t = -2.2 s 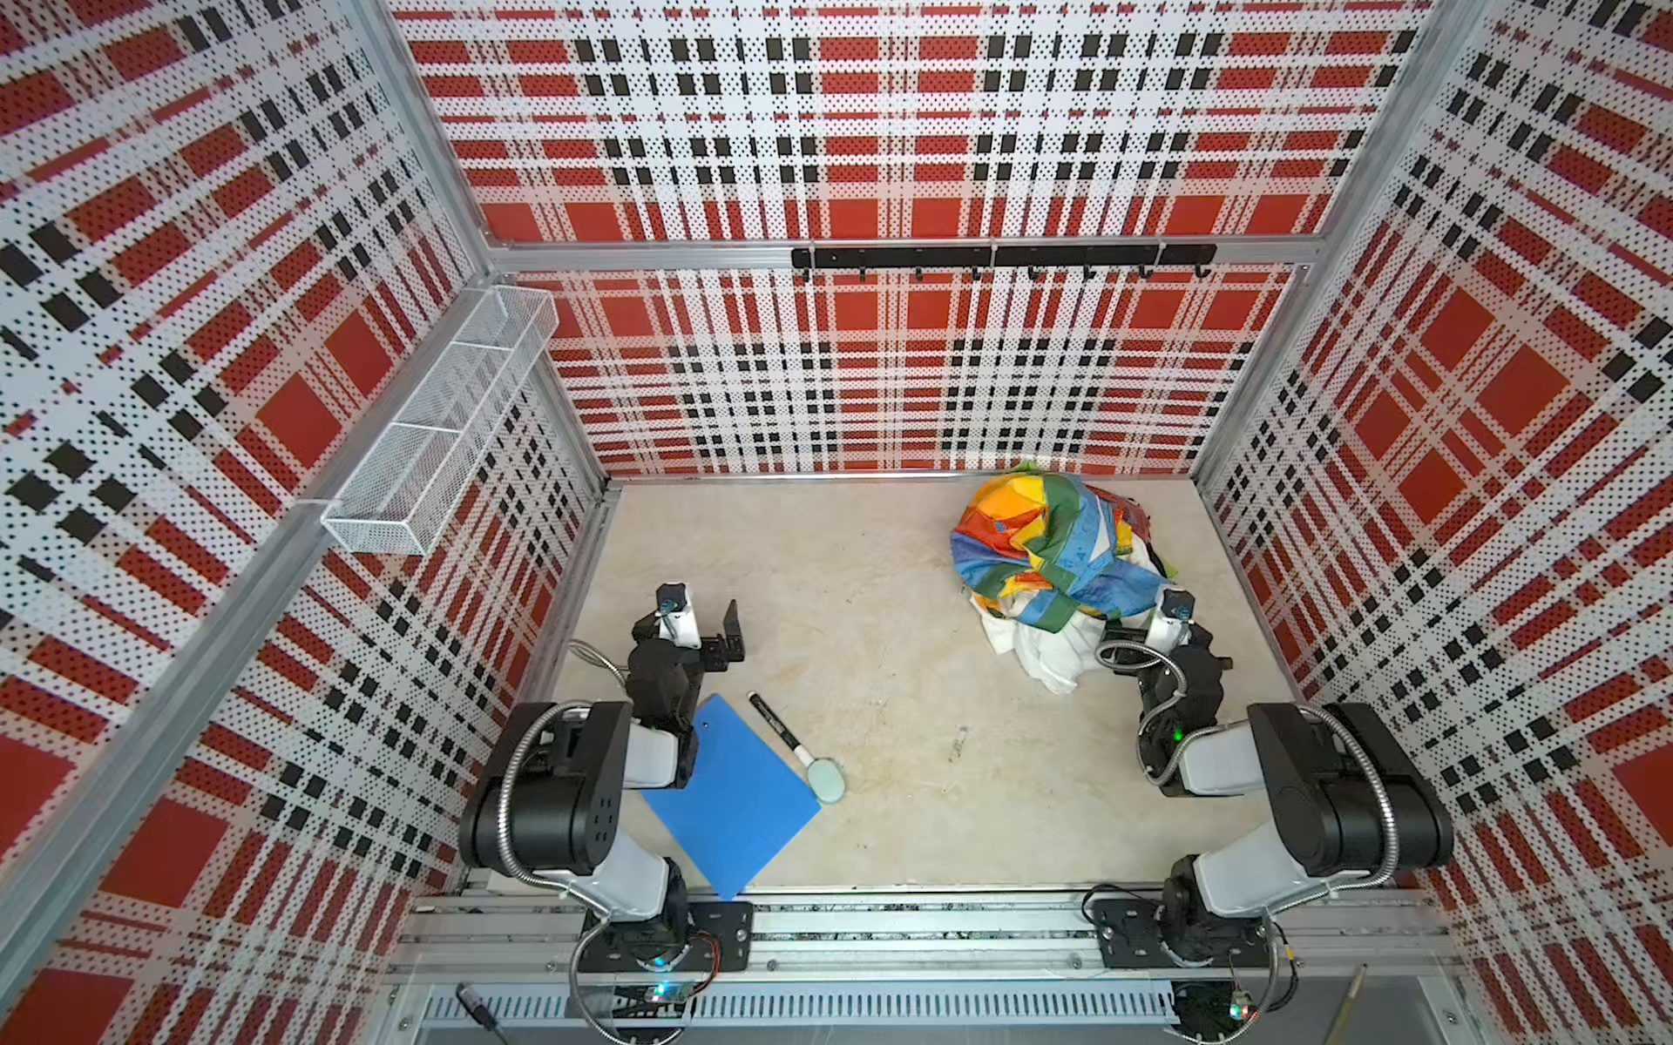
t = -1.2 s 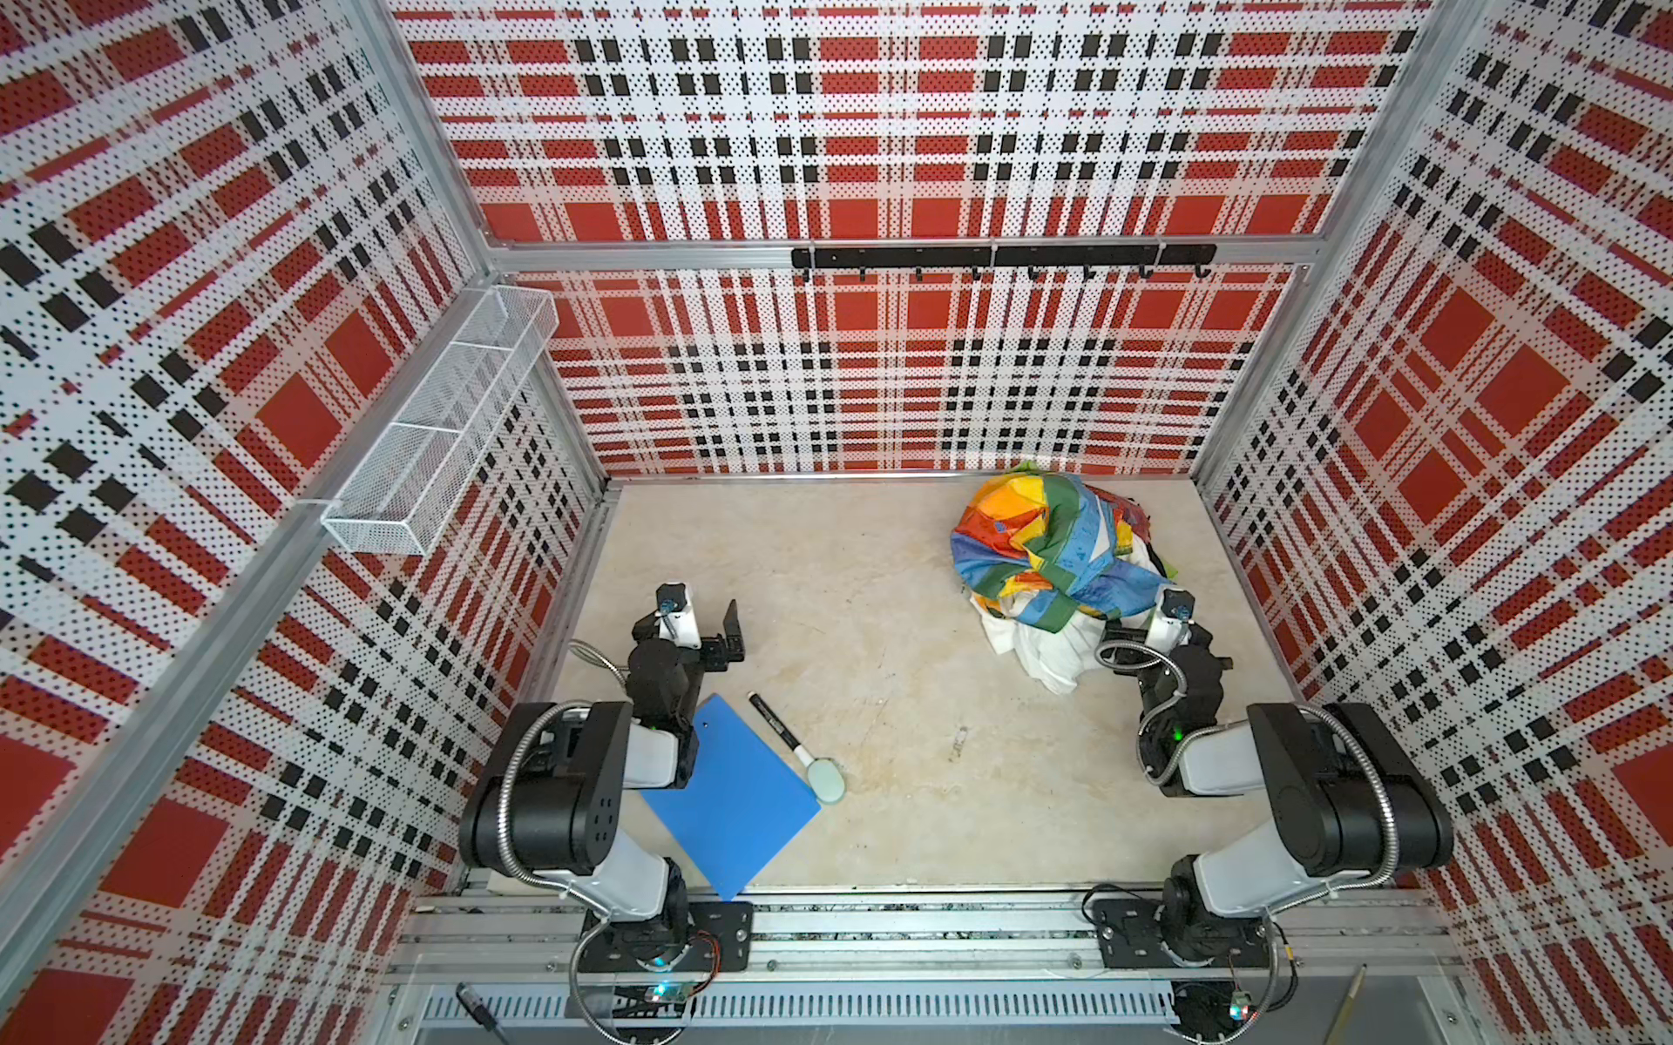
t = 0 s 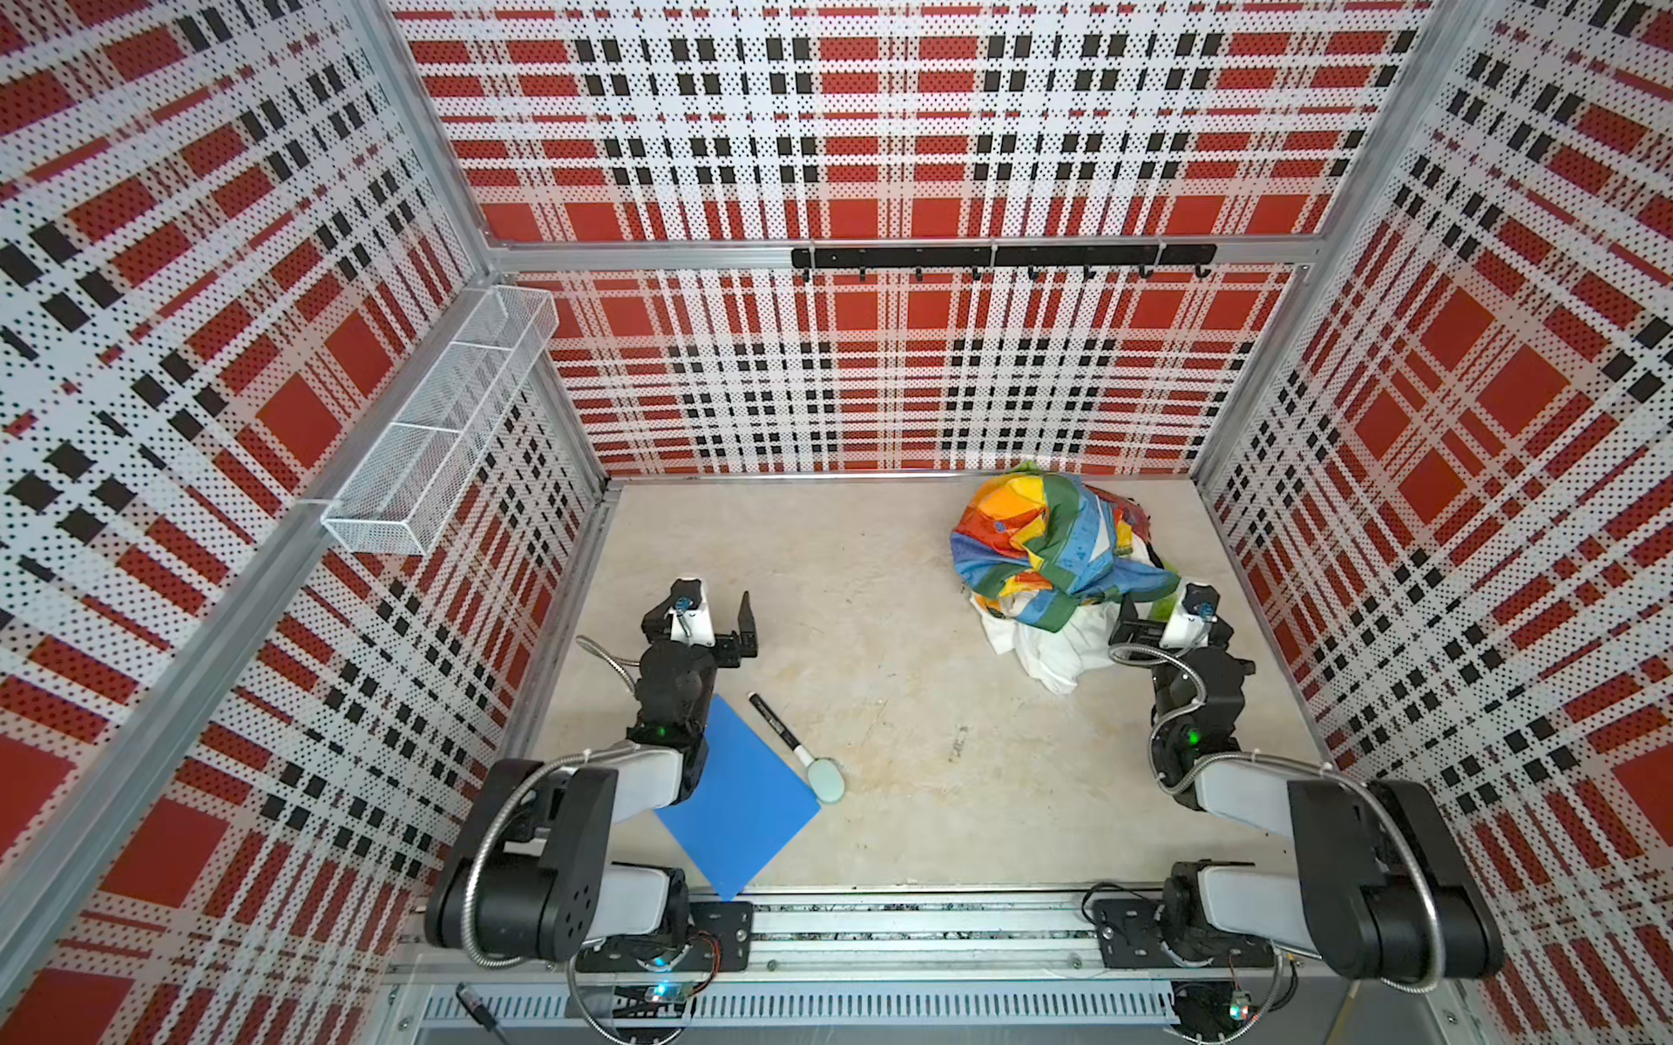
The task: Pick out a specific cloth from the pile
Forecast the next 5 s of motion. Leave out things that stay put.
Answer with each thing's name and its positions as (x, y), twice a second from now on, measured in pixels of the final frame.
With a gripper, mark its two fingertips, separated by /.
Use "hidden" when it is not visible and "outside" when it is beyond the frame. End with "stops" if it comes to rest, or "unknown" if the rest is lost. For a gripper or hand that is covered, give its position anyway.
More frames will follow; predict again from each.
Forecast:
left gripper: (669, 596)/(748, 590) (722, 543)/(810, 543) (774, 583)/(839, 580) (771, 590)/(834, 583) (787, 597)/(850, 592) (803, 604)/(865, 602) (818, 611)/(881, 611) (809, 607)/(870, 605) (809, 611)/(868, 609) (810, 618)/(868, 615) (824, 629)/(880, 629)
right gripper: (1127, 590)/(1208, 598) (1134, 536)/(1216, 543) (1082, 559)/(1153, 551) (1067, 567)/(1119, 556) (1077, 554)/(1116, 544) (1087, 541)/(1114, 532) (1098, 528)/(1111, 520) (1115, 534)/(1137, 526) (1095, 576)/(1128, 568) (1065, 627)/(1109, 619) (1042, 658)/(1078, 648)

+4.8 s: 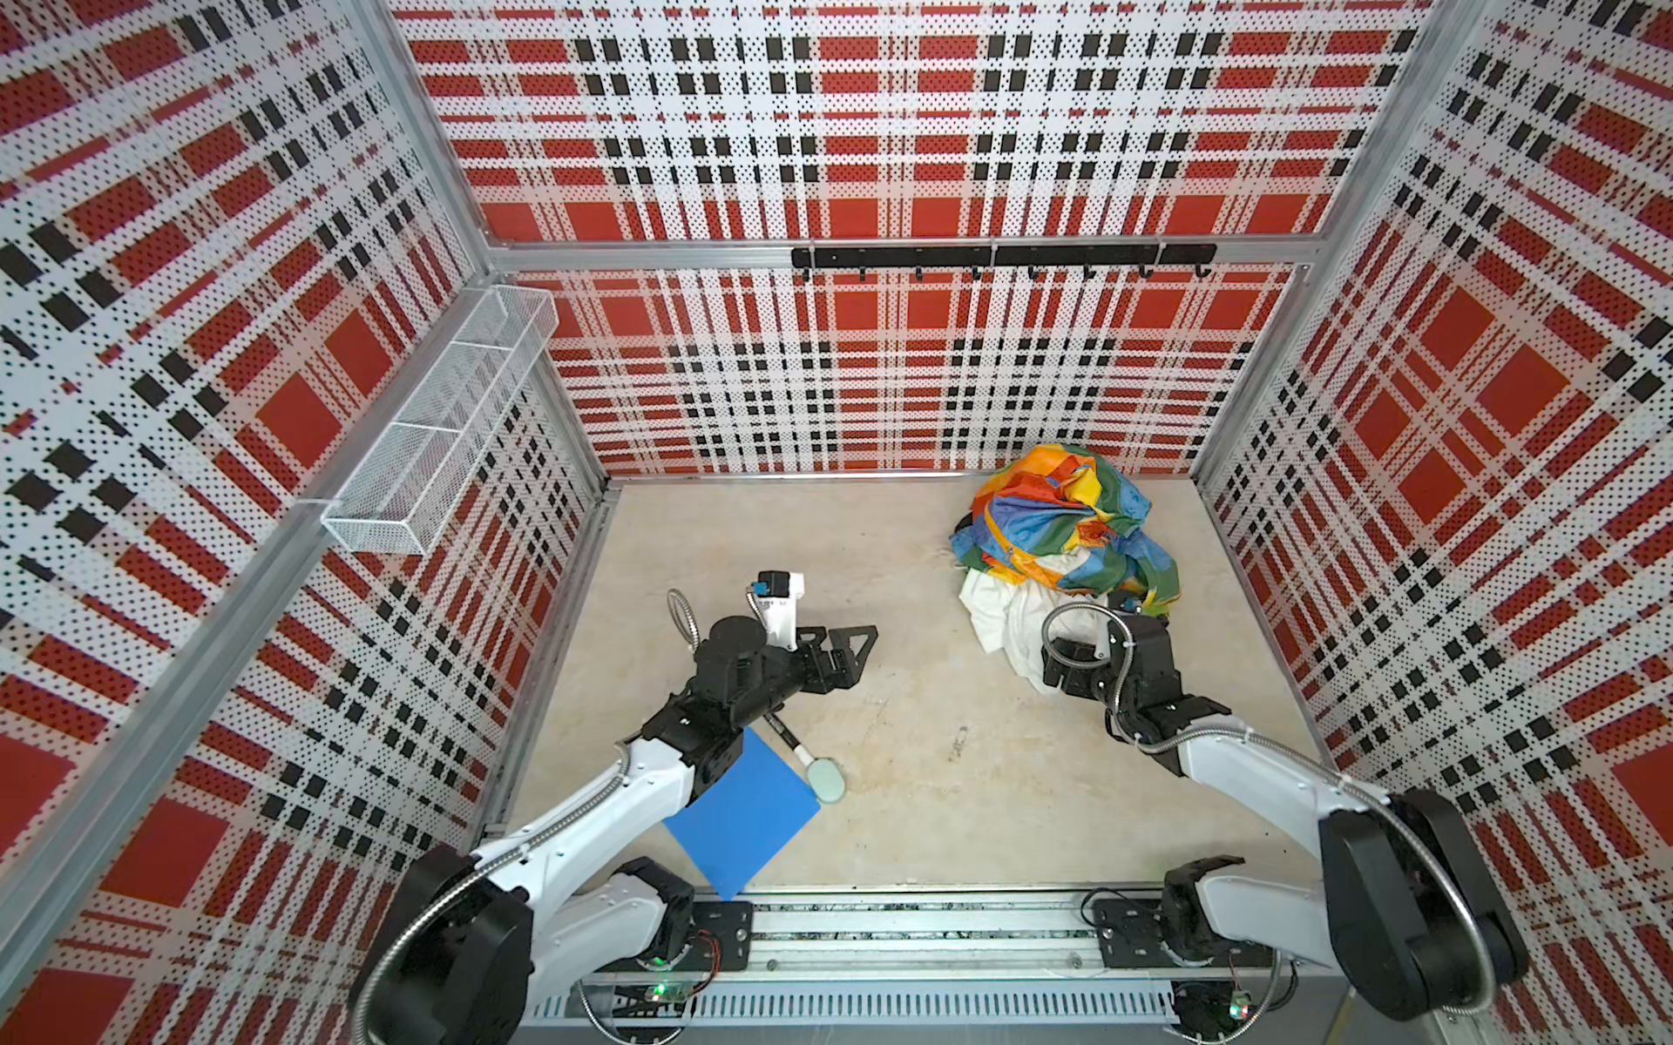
white cloth: (1043, 619) (1035, 614) (1033, 611) (1035, 606) (1035, 592) (1032, 584) (1029, 577) (1028, 570) (1035, 571) (1048, 569) (1061, 539)
rainbow-coloured cloth: (1064, 525) (1064, 525) (1064, 522) (1063, 519) (1061, 518) (1057, 521) (1053, 523) (1051, 532) (1051, 554) (1053, 576) (1051, 581)
lime green cloth: (1119, 593) (1119, 593) (1119, 593) (1106, 602) (1087, 619) (1082, 629) (1077, 639) (1074, 655) (1069, 670) (1045, 666) (1026, 664)
left gripper: (821, 627)/(878, 627) (829, 632)/(884, 632) (834, 632)/(886, 632) (845, 629)/(900, 632) (848, 624)/(903, 629) (851, 623)/(906, 628) (855, 622)/(910, 628) (858, 622)/(913, 627) (863, 621)/(915, 626) (858, 616)/(909, 621) (820, 599)/(864, 602)
right gripper: (1046, 651)/(1090, 643) (1038, 669)/(1059, 656) (1051, 661)/(1061, 653) (1055, 629)/(1066, 623) (1054, 600)/(1064, 595) (1055, 582)/(1066, 577) (1055, 564)/(1068, 559) (1061, 544)/(1074, 539) (1077, 515)/(1087, 509) (1100, 461)/(1111, 453) (1109, 401)/(1122, 391)

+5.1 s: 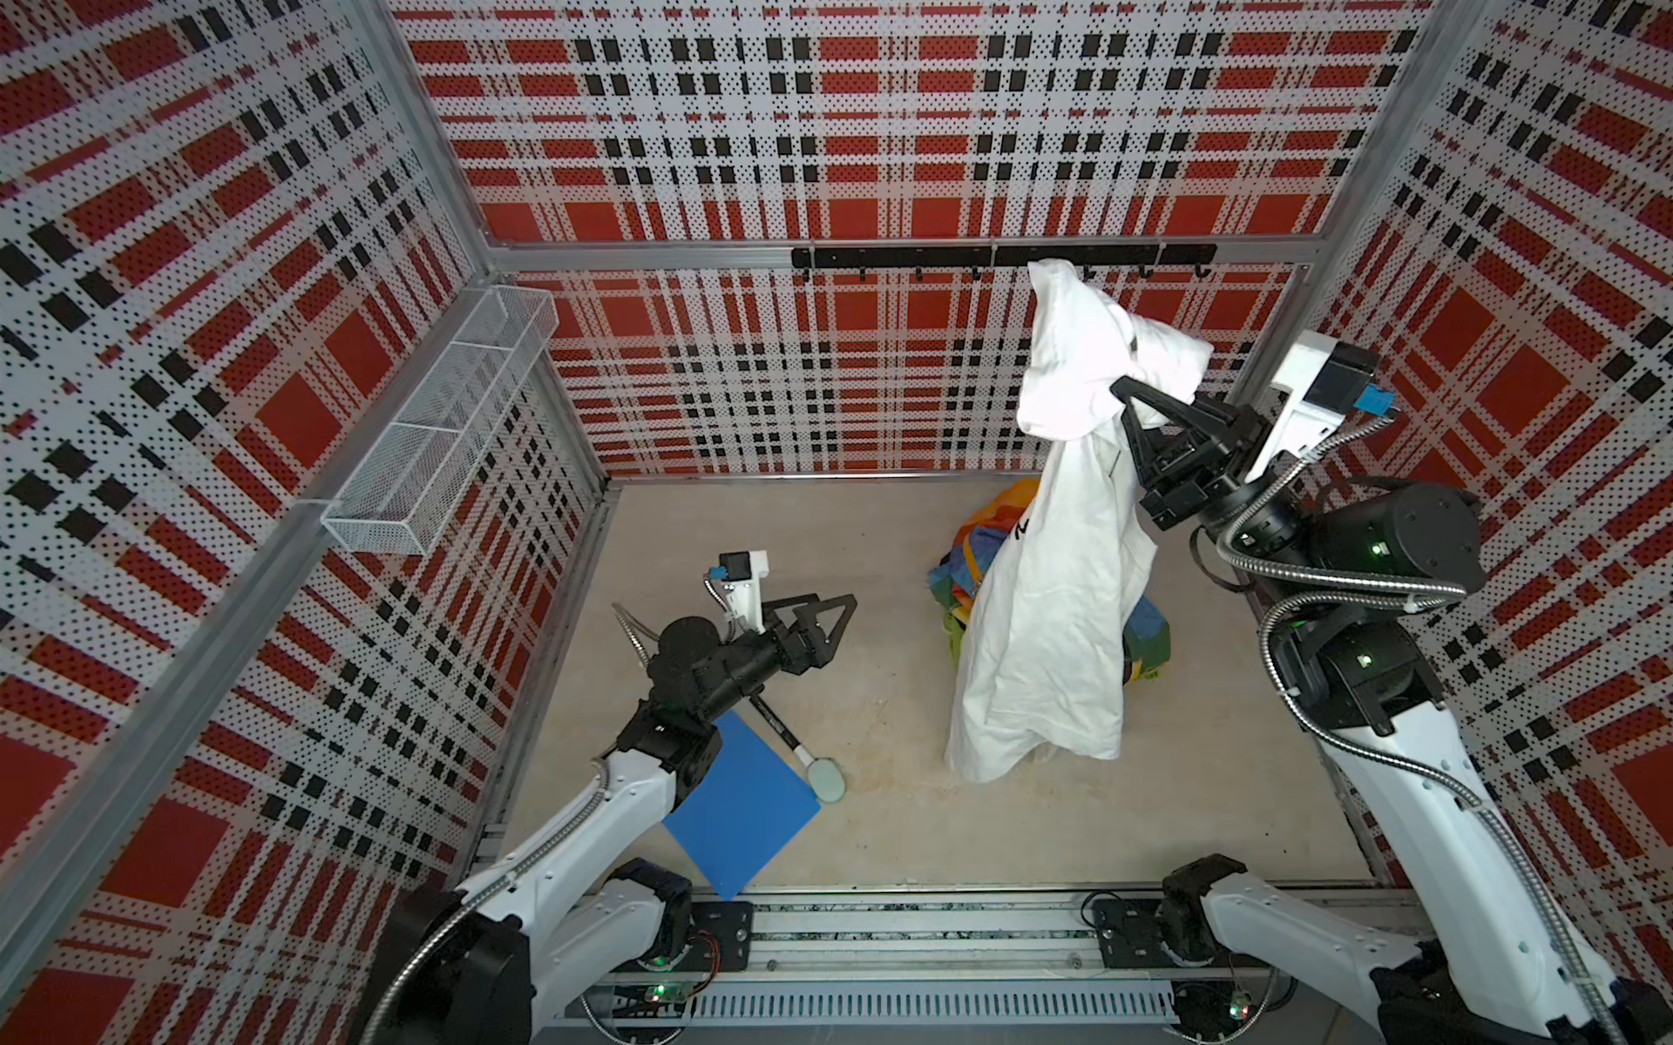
white cloth: (1064, 533) (941, 481) (832, 444) (813, 462) (816, 515) (820, 567) (808, 575) stops
left gripper: (813, 596)/(855, 598) (748, 596)/(784, 588) (731, 601)/(763, 593) (739, 607)/(772, 599) (751, 614)/(787, 605) (763, 620)/(802, 610) (768, 621)/(810, 610) (766, 611)/(810, 598) (720, 595)/(772, 577) (677, 597)/(737, 583) (660, 607)/(728, 601)
right gripper: (1111, 389)/(1124, 379) (936, 342)/(946, 332) (828, 312)/(839, 304) (810, 368)/(819, 359) (827, 458)/(834, 447) (844, 549)/(849, 536) (816, 557)/(825, 540) (818, 559)/(836, 536) (911, 563)/(966, 551) (1046, 588)/(1115, 583) (1133, 613)/(1208, 614)

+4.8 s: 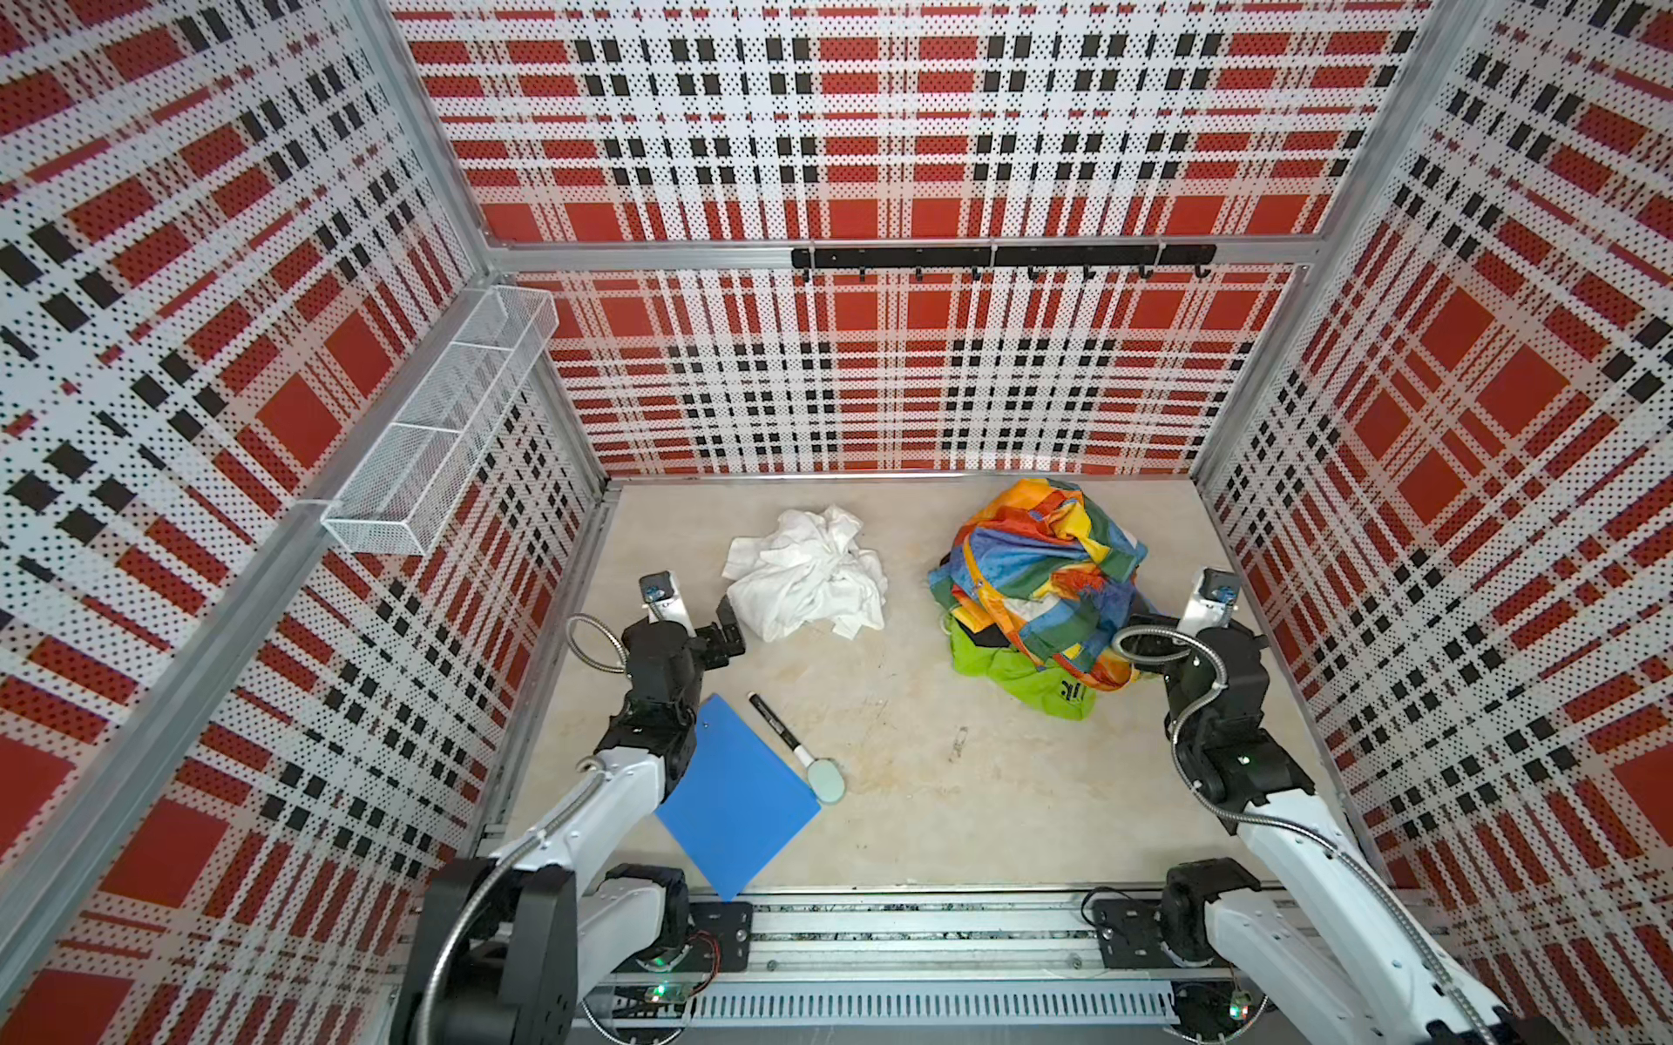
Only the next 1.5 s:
right gripper: (1129, 598)/(1203, 598) (1140, 635)/(1216, 637) (1134, 611)/(1213, 622) (1123, 608)/(1200, 616)

